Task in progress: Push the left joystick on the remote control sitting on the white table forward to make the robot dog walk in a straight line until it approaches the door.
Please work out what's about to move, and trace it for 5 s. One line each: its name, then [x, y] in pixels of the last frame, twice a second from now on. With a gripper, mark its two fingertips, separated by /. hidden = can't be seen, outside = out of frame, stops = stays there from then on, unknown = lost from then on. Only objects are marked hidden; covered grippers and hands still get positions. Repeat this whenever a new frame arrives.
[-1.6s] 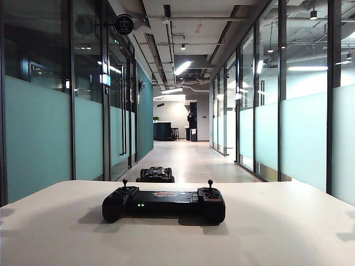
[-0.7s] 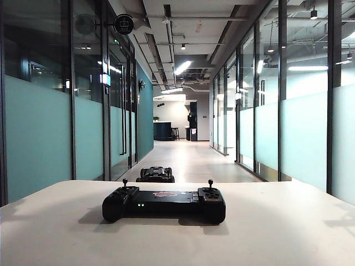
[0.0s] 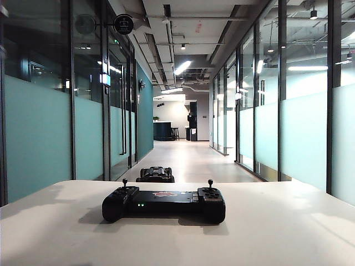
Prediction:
black remote control: [164, 203] [164, 203] [164, 203] [164, 203] [164, 203] [164, 203] [163, 203] [159, 205] [152, 212] stops
robot's left gripper: [3, 53]/[3, 53] [52, 88]/[52, 88] [72, 125]/[72, 125] [96, 136]/[96, 136] [100, 138]/[100, 138] stops
robot's right gripper: outside [300, 79]/[300, 79] [257, 129]/[258, 129] [220, 168]/[226, 168] [196, 189]/[235, 194] [186, 201]/[224, 205] [190, 211]/[221, 214] [197, 211]/[218, 212] [191, 213]/[219, 211] [191, 212]/[217, 207] [188, 208]/[213, 202]

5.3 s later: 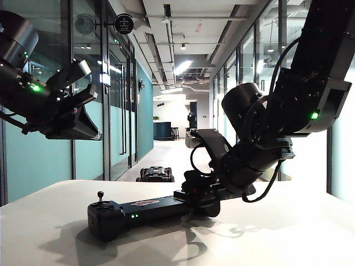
black remote control: [151, 211] [149, 212] [170, 205] [180, 202] [190, 198] stops
black robot dog: [156, 176] [156, 176] [156, 176] [156, 176] [156, 176] [156, 176] [156, 175] [155, 171] [155, 166] [156, 161] [156, 157]
robot's left gripper: [101, 138]/[101, 138] [101, 138]/[101, 138] [103, 137]/[103, 137] [124, 158]/[124, 158] [141, 169]/[141, 169] [160, 180]/[160, 180] stops
robot's right gripper: [186, 206]/[211, 200] [191, 205]/[207, 201] [209, 199]/[225, 197] [222, 195]/[240, 194] [226, 194]/[244, 193] stops

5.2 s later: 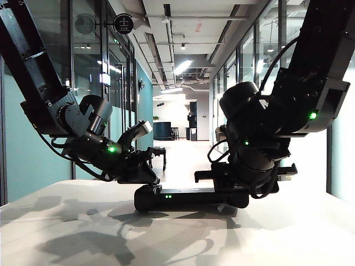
black robot dog: [156, 155] [157, 151] [157, 149] stops
robot's left gripper: [159, 182]/[159, 182] [159, 182]/[159, 182] [159, 182]/[159, 182] [153, 165]/[153, 165] [126, 109]/[126, 109] [110, 82]/[110, 82] [84, 82]/[84, 82] [32, 56]/[32, 56] outside outside outside
robot's right gripper: [225, 193]/[243, 192] [225, 193]/[243, 192] [225, 193]/[243, 192] [225, 193]/[243, 192] [223, 196]/[241, 195] [220, 183]/[248, 180] [239, 115]/[241, 114] [262, 74]/[263, 74] [287, 54]/[287, 54] [319, 68]/[319, 68] [341, 92]/[341, 92]

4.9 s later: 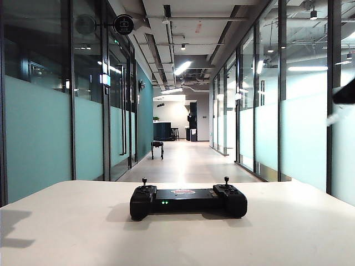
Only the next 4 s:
robot's right gripper: [337, 95]/[338, 95] outside outside outside outside stops

